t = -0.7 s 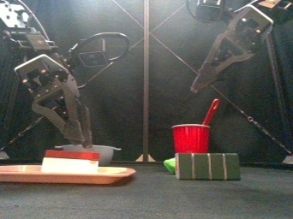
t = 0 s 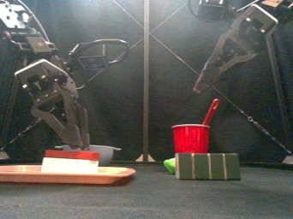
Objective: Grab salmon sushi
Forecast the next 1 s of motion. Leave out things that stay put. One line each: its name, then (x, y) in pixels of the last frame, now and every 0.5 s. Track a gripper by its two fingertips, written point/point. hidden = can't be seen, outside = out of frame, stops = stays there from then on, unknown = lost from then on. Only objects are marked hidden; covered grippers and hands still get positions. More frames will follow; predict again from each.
left gripper: (79, 149)/(87, 151) (70, 161)/(79, 160) (69, 170)/(76, 164)

